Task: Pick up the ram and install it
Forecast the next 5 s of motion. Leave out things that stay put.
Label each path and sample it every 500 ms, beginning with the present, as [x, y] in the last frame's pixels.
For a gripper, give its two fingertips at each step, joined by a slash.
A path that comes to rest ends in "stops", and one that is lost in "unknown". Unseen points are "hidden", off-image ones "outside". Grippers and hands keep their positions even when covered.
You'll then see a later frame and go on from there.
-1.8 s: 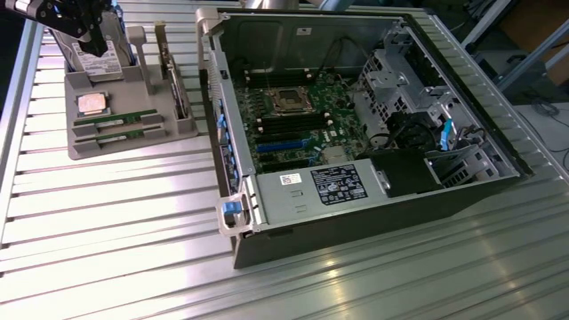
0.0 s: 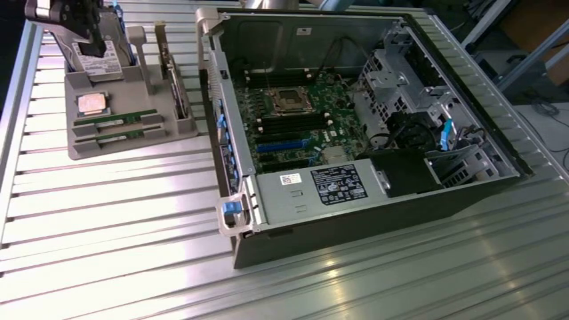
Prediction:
gripper: [99, 93]/[99, 94] [99, 94]/[99, 94] [101, 92]/[97, 96] [103, 89]/[94, 99] [104, 90]/[95, 101] [106, 94]/[96, 105] [107, 97]/[98, 108] [108, 100]/[99, 111] [109, 102]/[100, 113] [110, 105]/[101, 116] [112, 108]/[103, 119]

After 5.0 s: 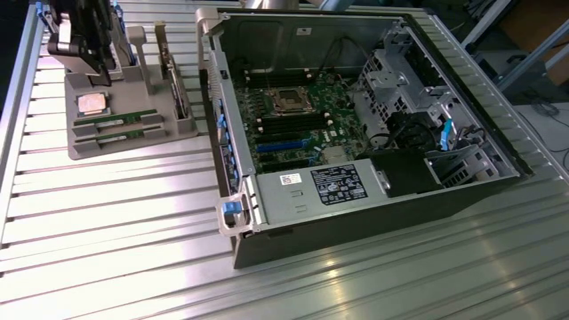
gripper: [112, 108]/[103, 119] [113, 111]/[104, 121] [114, 113]/[105, 124] [115, 116]/[106, 127] [116, 117]/[107, 128] [117, 120]/[108, 130] [117, 122]/[109, 132] [118, 123]/[110, 134] [119, 125]/[111, 136] [120, 127]/[112, 138] [121, 129]/[113, 140]

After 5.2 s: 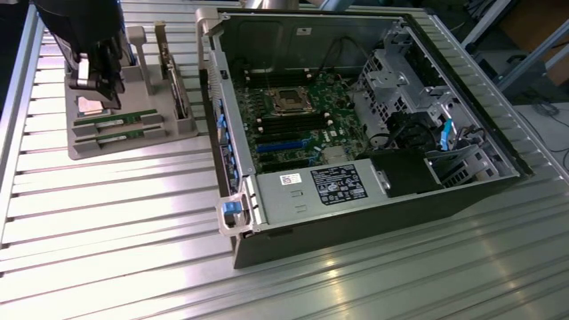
gripper: [121, 130]/[113, 141] [122, 132]/[114, 143] [122, 133]/[114, 144] [123, 135]/[115, 145] [123, 136]/[115, 146] [124, 137]/[116, 147] [124, 138]/[117, 149] [125, 139]/[117, 150] stops

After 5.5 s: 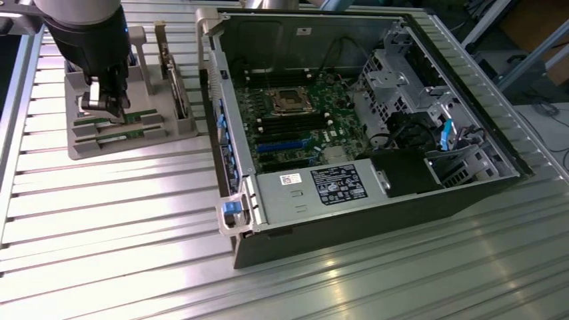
gripper: [127, 145]/[120, 156] [128, 146]/[120, 157] [128, 148]/[121, 159] [129, 149]/[122, 160] [129, 151]/[122, 161] [130, 152]/[123, 162] [131, 153]/[124, 164] [131, 154]/[124, 165] [132, 156]/[125, 167] stops

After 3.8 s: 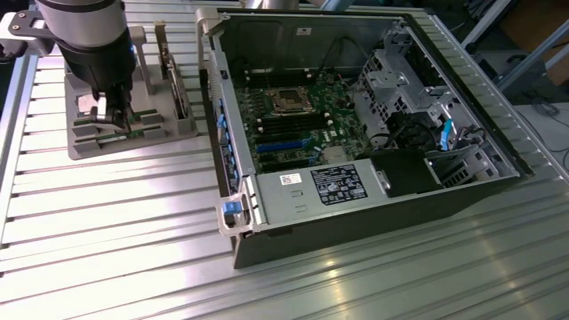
gripper: [131, 155]/[124, 166] [132, 157]/[125, 167] [133, 158]/[126, 169] [132, 160]/[125, 170] [134, 157]/[127, 167] [134, 159]/[127, 169] [134, 162]/[128, 172] [135, 164]/[128, 174] [133, 167]/[130, 171] stops

